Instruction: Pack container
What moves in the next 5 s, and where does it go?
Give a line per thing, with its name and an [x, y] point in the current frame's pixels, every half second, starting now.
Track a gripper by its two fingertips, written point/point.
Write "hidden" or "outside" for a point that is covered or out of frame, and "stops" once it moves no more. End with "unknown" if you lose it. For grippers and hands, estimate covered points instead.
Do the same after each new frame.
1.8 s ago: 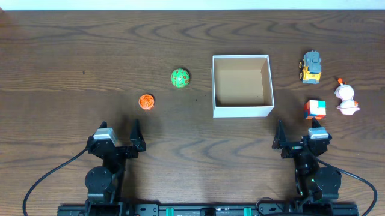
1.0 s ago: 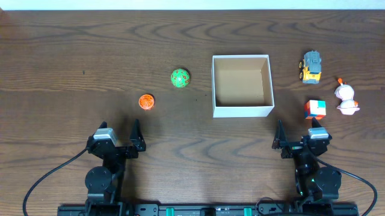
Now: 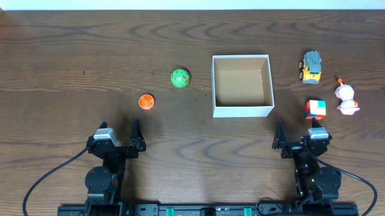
robot's right gripper: [279, 120]/[311, 118] [279, 120]/[311, 118] [279, 120]/[311, 118] [281, 119]/[314, 117] [282, 115]/[317, 111] [289, 95]/[327, 90] [282, 77]/[315, 70] [319, 79]/[354, 83] [312, 98]/[343, 104] [309, 94]/[339, 99] [307, 101]/[336, 103]

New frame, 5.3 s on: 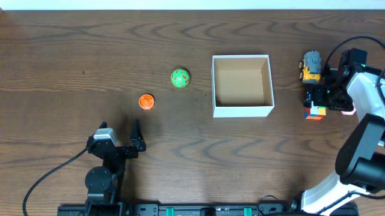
multicolored puzzle cube: [315, 110] [315, 110] [315, 110] [315, 110] [314, 108] [308, 84] [299, 53] hidden hidden [253, 69] [253, 73]
robot's right gripper: [304, 105]/[333, 107] [305, 107]/[329, 110] [305, 107]/[328, 110] [308, 108]/[325, 110] [310, 107]/[323, 109] [304, 81]/[319, 81] [266, 48]/[282, 47] [241, 59]/[255, 59] [242, 66]/[256, 66] [247, 70]/[261, 70] [246, 77]/[260, 77]

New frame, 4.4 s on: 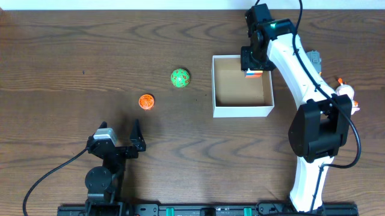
multicolored puzzle cube: [253, 68] [253, 72] [254, 76] [254, 79] stops
robot's right gripper: [247, 67]/[260, 67] [246, 77]/[260, 77] [244, 76]/[263, 75] [241, 52]/[271, 50] [297, 34]/[332, 30] [315, 48]/[347, 48] [303, 64]/[332, 63] [302, 69]/[328, 70] [303, 67]/[328, 68] [304, 66]/[325, 67] [303, 67]/[323, 68]

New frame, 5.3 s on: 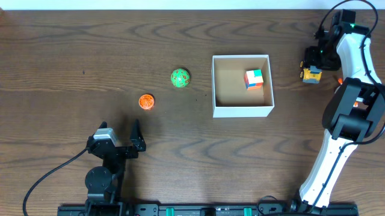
yellow and gray toy truck: [311, 67] [312, 67] [311, 52] [280, 55] [248, 58] [243, 63] [238, 69] [237, 74] [237, 78] [235, 81] [232, 82]
robot's right gripper: [305, 66]/[322, 67] [307, 65]/[320, 67] [304, 47]/[319, 47] [252, 43]/[267, 36] [238, 57]/[253, 53] [228, 66]/[242, 65] [229, 67]/[243, 66] [229, 75]/[242, 73] [230, 80]/[243, 79] [227, 78]/[245, 77] [227, 72]/[247, 71]

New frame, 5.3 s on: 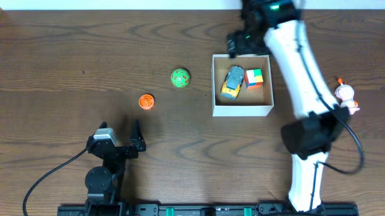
white and pink toy duck: [346, 98] [346, 98] [346, 98] [346, 98] [346, 98] [341, 96] [322, 79] [302, 62] [282, 54] [264, 57] [252, 72]
robot's right gripper: [241, 50]/[273, 47] [328, 66]/[366, 69] [340, 88]/[372, 93] [332, 96]/[362, 97] [329, 103]/[357, 103] [340, 102]/[351, 102] [348, 94]/[348, 94] [325, 54]/[325, 54] [277, 55]/[277, 55] [257, 57]/[260, 56] [251, 66]/[256, 65]

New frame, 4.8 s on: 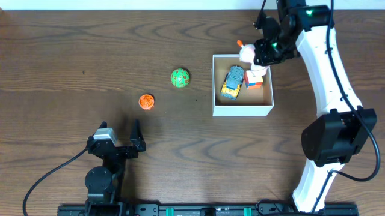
white and pink toy duck: [253, 59] [251, 91] [252, 95] stops
robot's left gripper: [106, 123]/[136, 121] [106, 123]/[136, 121] [106, 123]/[136, 121] [106, 123]/[136, 121] [106, 123]/[136, 121] [106, 123]/[136, 121] [110, 122]/[140, 121] [117, 121]/[148, 124] [123, 96]/[156, 100] [148, 62]/[179, 68] [159, 69]/[186, 75]
robot's right gripper: [254, 63]/[258, 62] [250, 63]/[256, 62] [245, 58]/[260, 55] [305, 26]/[339, 28] [316, 60]/[346, 66] [309, 78]/[336, 85] [308, 82]/[335, 89] stops

